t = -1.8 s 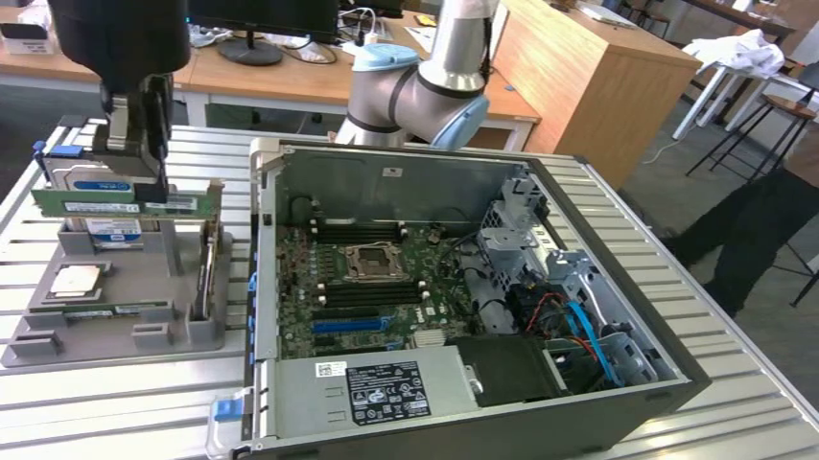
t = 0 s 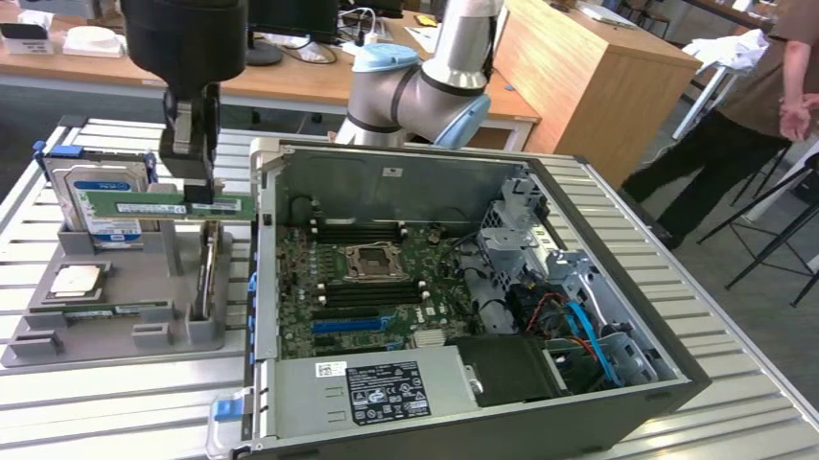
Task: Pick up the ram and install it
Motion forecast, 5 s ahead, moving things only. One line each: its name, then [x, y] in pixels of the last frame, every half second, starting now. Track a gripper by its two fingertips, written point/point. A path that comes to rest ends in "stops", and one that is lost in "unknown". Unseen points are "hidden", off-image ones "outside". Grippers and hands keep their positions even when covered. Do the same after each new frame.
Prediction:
green RAM stick: [168, 206] [178, 206] [188, 206] [198, 207] [206, 207] [206, 207] [206, 207] [209, 207] [214, 207] [223, 207] [232, 207]
gripper: [200, 199]/[200, 200] [213, 199]/[213, 200] [224, 200]/[224, 201] [233, 200]/[233, 201] [235, 200]/[235, 201] [235, 200]/[235, 201] [235, 200]/[235, 201] [238, 200]/[238, 201] [243, 200]/[243, 201] [250, 200]/[250, 201] [260, 201]/[260, 201]

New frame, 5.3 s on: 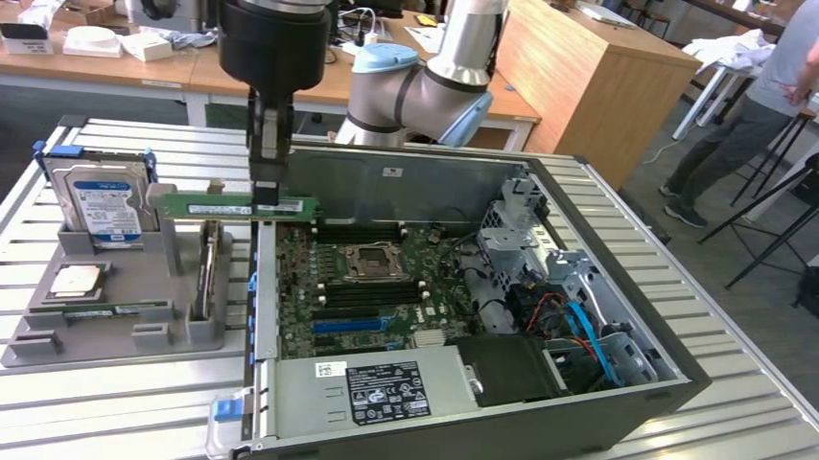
green RAM stick: [238, 207] [251, 207] [262, 207] [273, 207] [285, 208] [297, 208] [309, 208] [319, 208] [328, 208] [338, 208] [346, 208]
gripper: [265, 201]/[265, 202] [276, 201]/[276, 202] [287, 201]/[287, 202] [297, 201]/[297, 202] [310, 202]/[310, 203] [322, 202]/[322, 203] [332, 202]/[333, 203] [342, 203]/[342, 203] [352, 203]/[352, 204] [361, 203]/[361, 204] [369, 203]/[369, 204]

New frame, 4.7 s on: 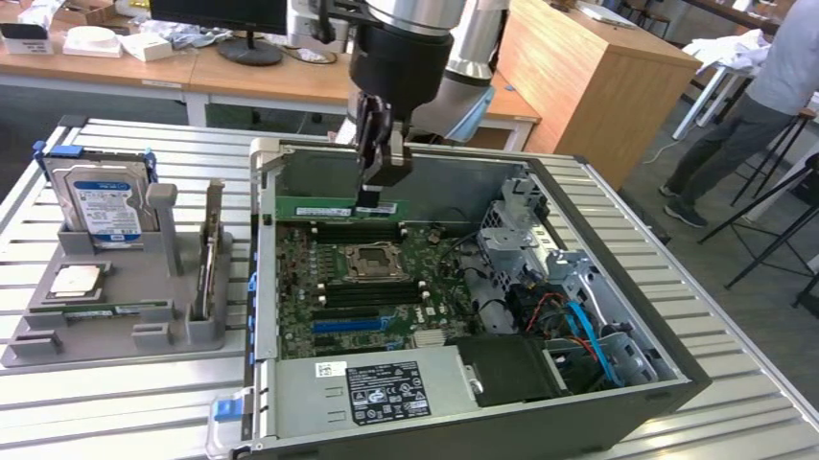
green RAM stick: [342, 208] [349, 208] [356, 208] [362, 208] [370, 208] [375, 209] [378, 210] [380, 210] [382, 210] [388, 210] [395, 210]
gripper: [364, 203]/[364, 204] [372, 203]/[372, 204] [379, 203]/[380, 204] [386, 204]/[386, 204] [392, 204]/[392, 205] [398, 204]/[398, 205] [402, 204]/[402, 205] [402, 204]/[402, 205] [403, 204]/[403, 205] [410, 204]/[410, 205] [416, 204]/[417, 205]

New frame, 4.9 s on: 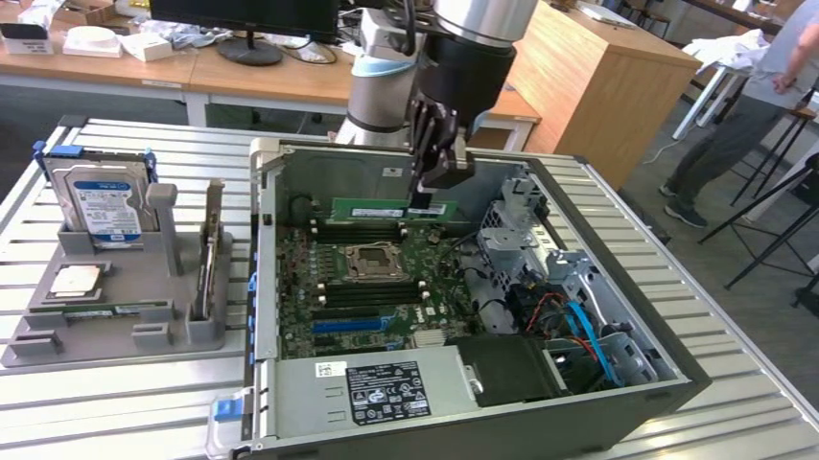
gripper: [416, 204]/[416, 205] [420, 204]/[420, 205] [424, 205]/[424, 205] [424, 204]/[424, 205] [422, 201]/[422, 201] [419, 197]/[420, 198] [417, 193]/[417, 193] stops

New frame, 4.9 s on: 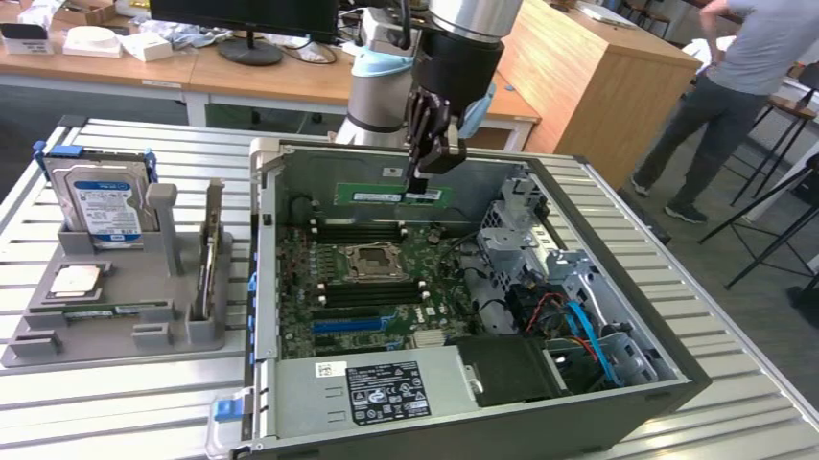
green RAM stick: [393, 194] [392, 198] [390, 202] [389, 206] [388, 210] [387, 211] [387, 212] [386, 213] [386, 214] stops
gripper: [413, 190]/[413, 191] [411, 195]/[411, 196] [410, 199]/[410, 200] [409, 203]/[409, 204] [408, 206]/[409, 206] [408, 208]/[408, 208] [407, 209]/[408, 210] [407, 209]/[408, 210] [407, 210]/[407, 211] stops

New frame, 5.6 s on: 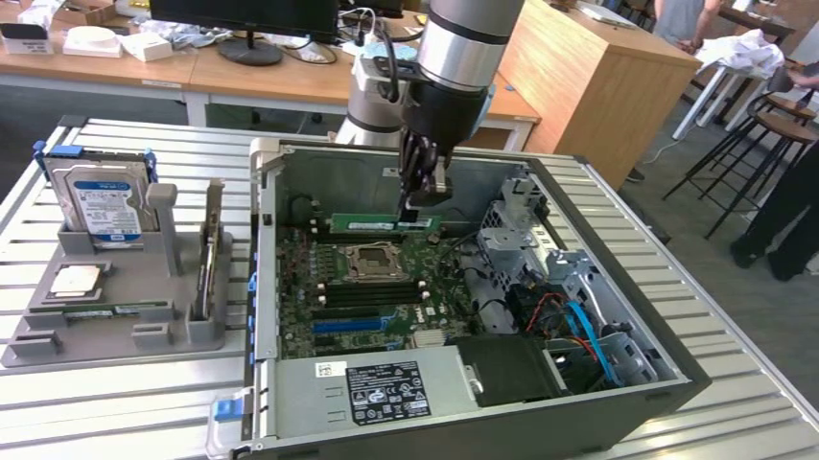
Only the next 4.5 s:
green RAM stick: [385, 224] [385, 227] [384, 229] [384, 232] [384, 235] [383, 238] [382, 241] [381, 245] stops
gripper: [405, 219]/[405, 220] [404, 222]/[404, 223] [403, 225]/[403, 226] [402, 229]/[402, 229] [401, 232]/[401, 232] [400, 235]/[401, 236] [400, 238]/[400, 239] [399, 241]/[399, 242] stops

